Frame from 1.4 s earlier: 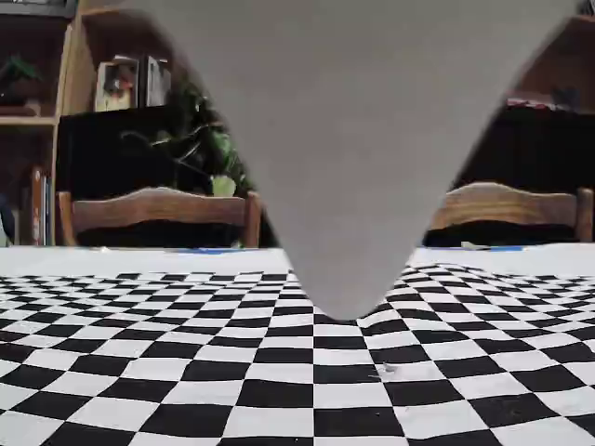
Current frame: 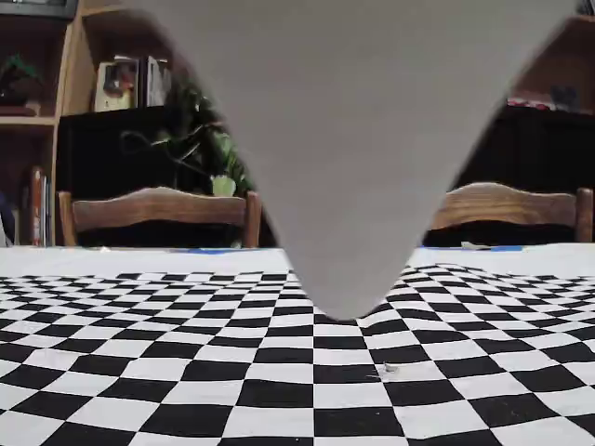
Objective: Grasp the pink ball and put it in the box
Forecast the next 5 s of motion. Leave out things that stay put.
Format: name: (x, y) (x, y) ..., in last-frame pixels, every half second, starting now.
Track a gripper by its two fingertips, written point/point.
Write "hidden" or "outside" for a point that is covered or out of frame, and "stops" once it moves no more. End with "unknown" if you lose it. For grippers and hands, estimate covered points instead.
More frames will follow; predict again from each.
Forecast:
white robot gripper: (340, 302)/(344, 316) (340, 302)/(344, 316) (340, 302)/(344, 316) (340, 302)/(344, 316) (340, 302)/(344, 316) (340, 288)/(343, 303) (338, 266)/(342, 280) (337, 243)/(341, 258) outside outside outside

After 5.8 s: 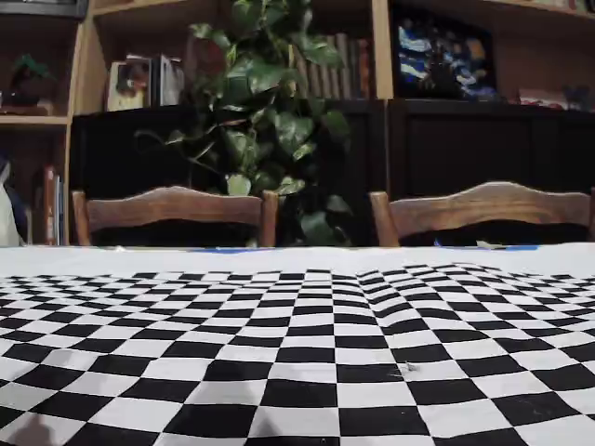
pink ball: hidden hidden hidden hidden hidden (190, 289) (227, 288) (238, 288) (243, 287) (248, 287) (249, 287)
white robot gripper: outside outside outside outside outside outside outside outside outside (202, 55)/(358, 50) (204, 83)/(358, 79)

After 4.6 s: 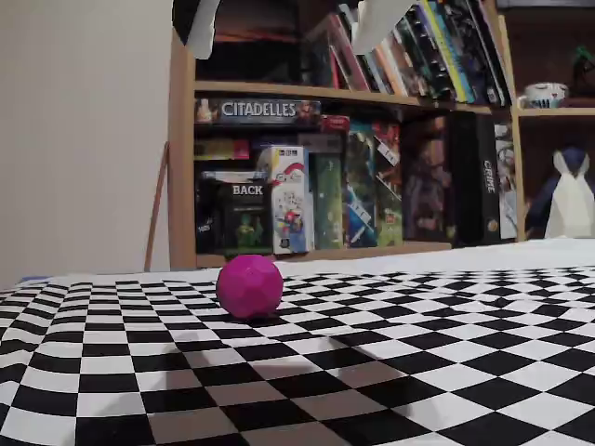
pink ball: (249, 287) (249, 287) (249, 286) (250, 286) (251, 286) (256, 286) (261, 285) (262, 286) (265, 286) (269, 285) (272, 286)
white robot gripper: (202, 55)/(358, 50) (205, 89)/(358, 86) (209, 124)/(358, 121) (212, 150)/(357, 148) (215, 173)/(356, 171) (218, 190)/(355, 189) (221, 208)/(354, 206) (224, 217)/(353, 216) (227, 231)/(352, 230) (229, 244)/(351, 244) (231, 256)/(351, 256)

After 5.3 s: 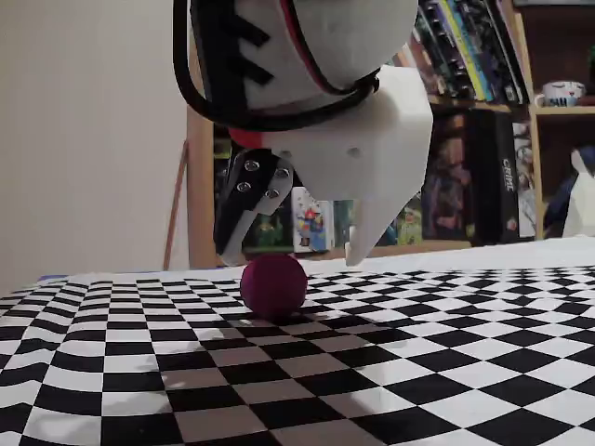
pink ball: (273, 286) (279, 286) (283, 285) (286, 285) (286, 285) (286, 285) (286, 285) (293, 283) (301, 279) (310, 276) (309, 195)
white robot gripper: (232, 263)/(351, 263) (233, 266)/(350, 266) (235, 269)/(349, 268) (237, 272)/(348, 271) (238, 278)/(348, 277) (238, 284)/(348, 284) (239, 291)/(349, 291) (248, 289)/(349, 289) (258, 285)/(350, 284) (269, 281)/(351, 280) (267, 204)/(350, 201)

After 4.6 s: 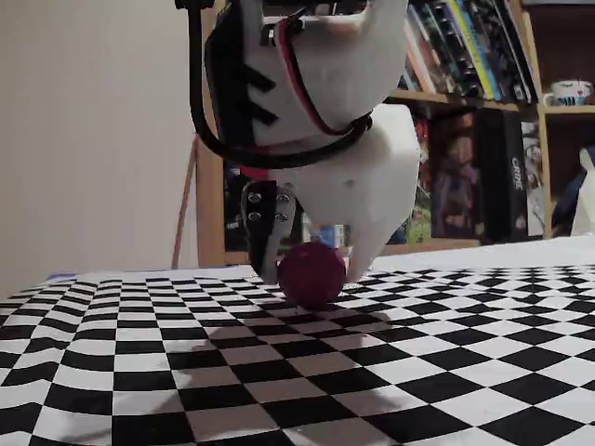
pink ball: (311, 275) (309, 175) (307, 90) (307, 15) hidden hidden hidden hidden hidden hidden hidden
white robot gripper: (271, 281)/(351, 279) (266, 185)/(350, 182) (263, 101)/(351, 97) (261, 25)/(354, 21) outside outside outside outside outside outside outside

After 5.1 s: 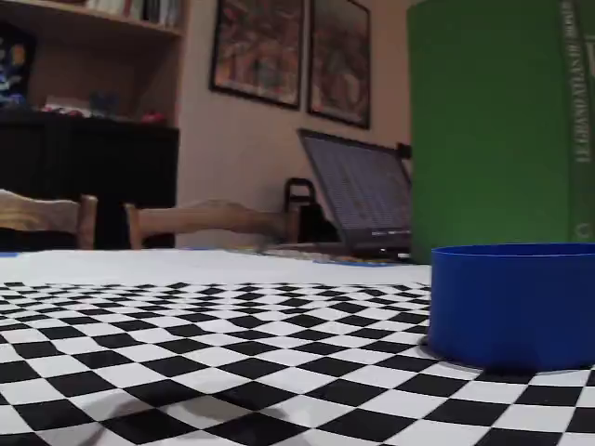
pink ball: hidden hidden (302, 0) (303, 26) (304, 52) (305, 76) (306, 99) (306, 115) (307, 135) (308, 156) (309, 173)
white robot gripper: outside outside outside outside (243, 68)/(365, 64) (246, 91)/(363, 87) (249, 114)/(361, 111) (253, 129)/(358, 126) (256, 148)/(357, 146) (259, 168)/(355, 166) (261, 184)/(354, 182)

